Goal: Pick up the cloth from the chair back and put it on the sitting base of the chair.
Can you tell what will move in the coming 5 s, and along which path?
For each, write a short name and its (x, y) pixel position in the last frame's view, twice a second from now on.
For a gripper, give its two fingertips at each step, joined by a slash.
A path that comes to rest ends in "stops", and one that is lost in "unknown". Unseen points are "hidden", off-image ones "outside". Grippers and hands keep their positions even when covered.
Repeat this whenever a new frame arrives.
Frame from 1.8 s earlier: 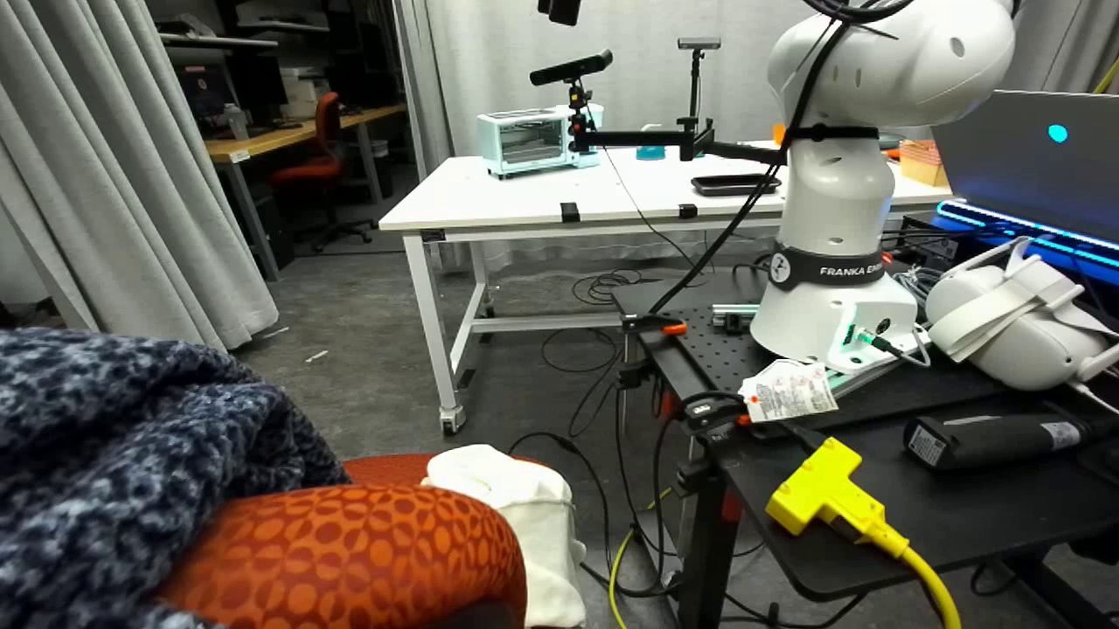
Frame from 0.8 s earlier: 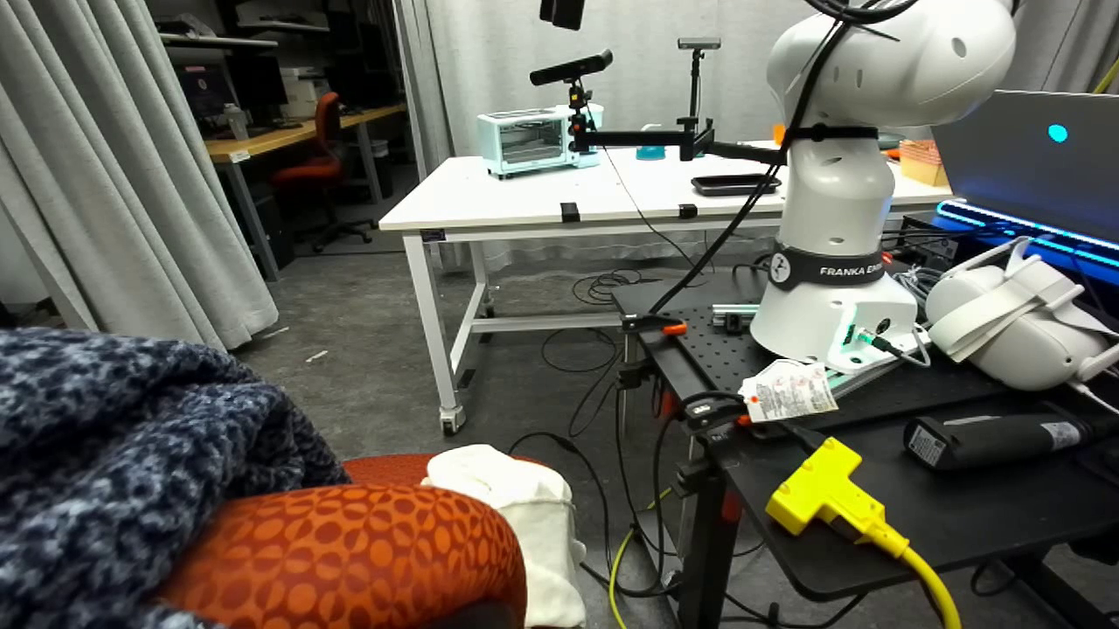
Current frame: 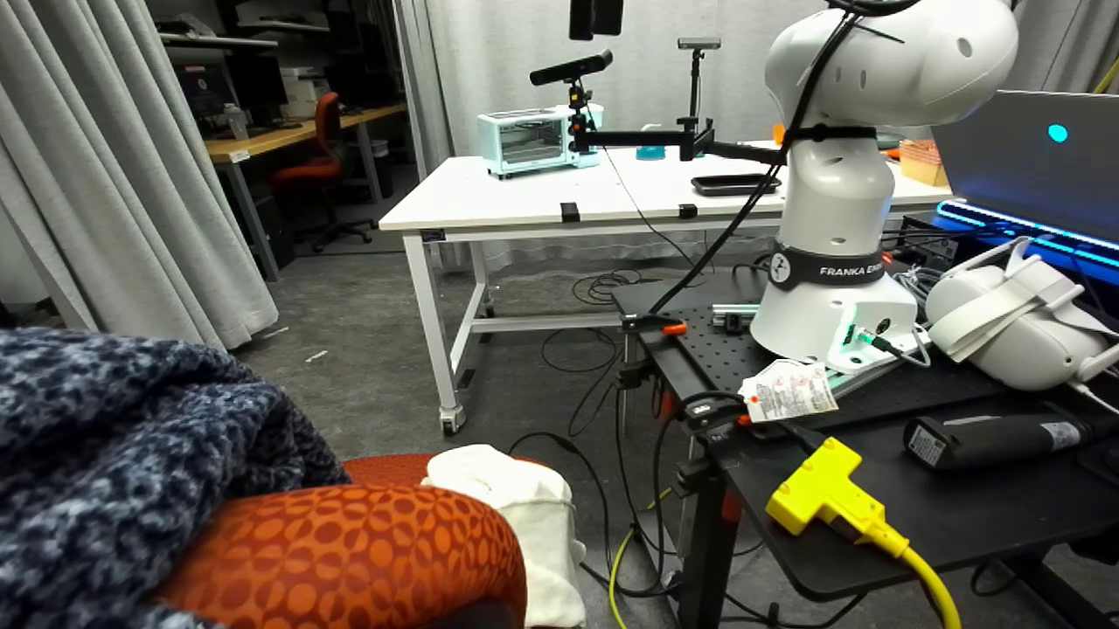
black robot gripper: (581, 38)/(607, 33) (592, 47)/(626, 45) (590, 49)/(627, 45) (584, 46)/(617, 43) (588, 50)/(624, 46) (596, 55)/(634, 52) (599, 59)/(640, 55) (591, 56)/(630, 53) (582, 52)/(621, 51) stops

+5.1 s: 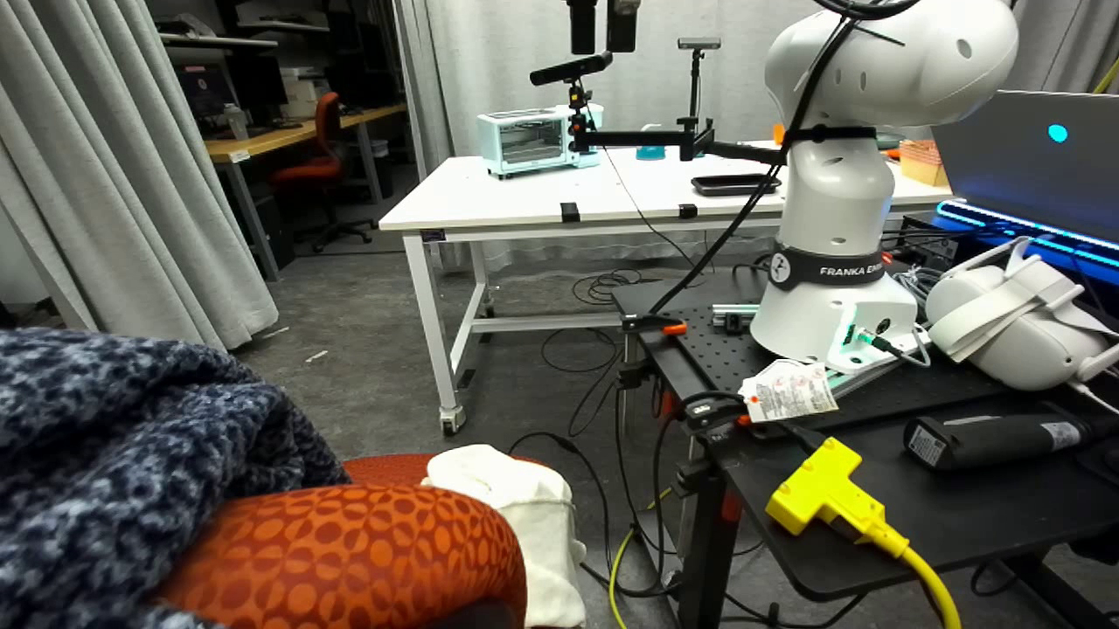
black robot gripper: (582, 52)/(621, 51) (590, 60)/(629, 57) (538, 34)/(573, 36) outside outside outside (188, 45)/(218, 55) (130, 92)/(173, 103) (72, 140)/(128, 150) (33, 171)/(98, 182) outside

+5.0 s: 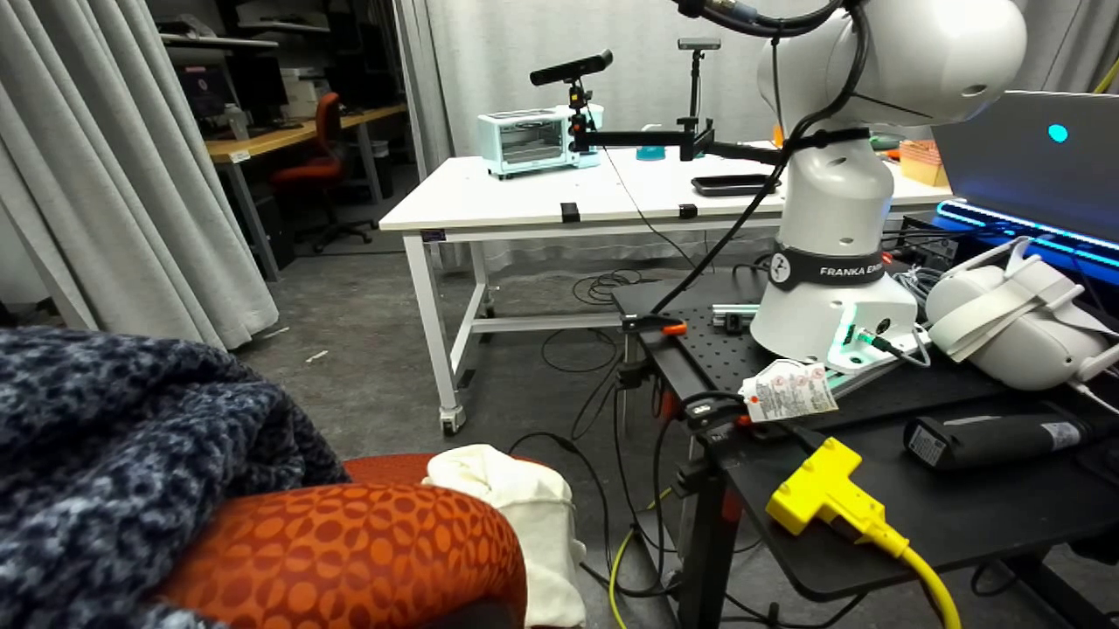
dark blue speckled fleece cloth: (126, 458) (126, 458) (126, 458) (126, 458) (126, 458) (126, 458) (126, 458) (126, 458) (126, 458) (122, 437) (121, 413)

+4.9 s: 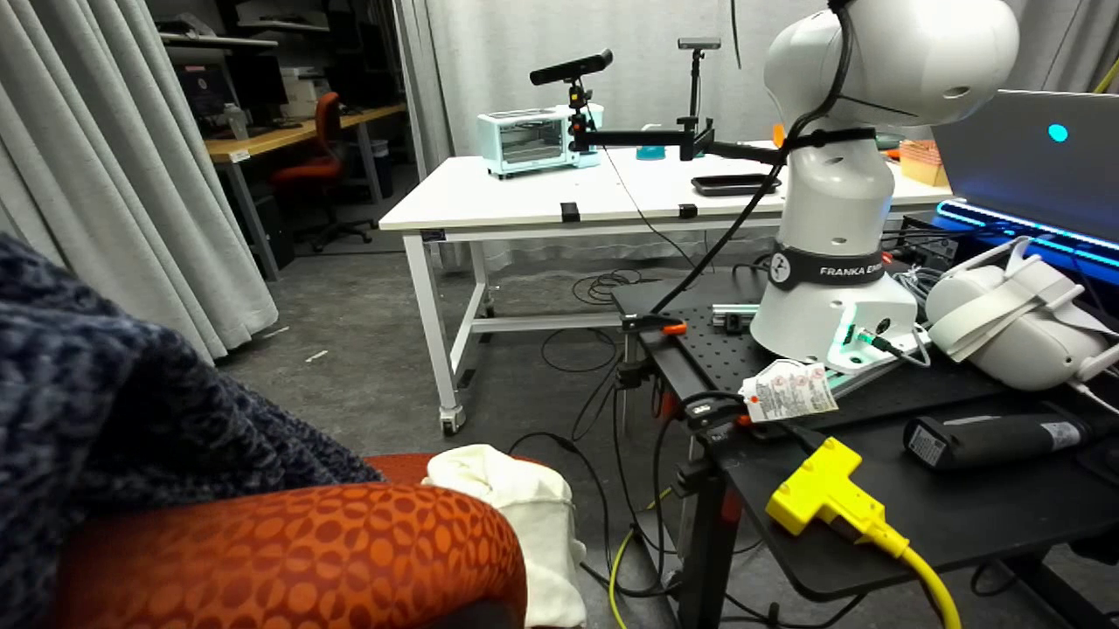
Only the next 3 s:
dark blue speckled fleece cloth: (119, 419) (138, 369) (157, 318) (176, 270) (186, 257) (244, 334) (358, 493)

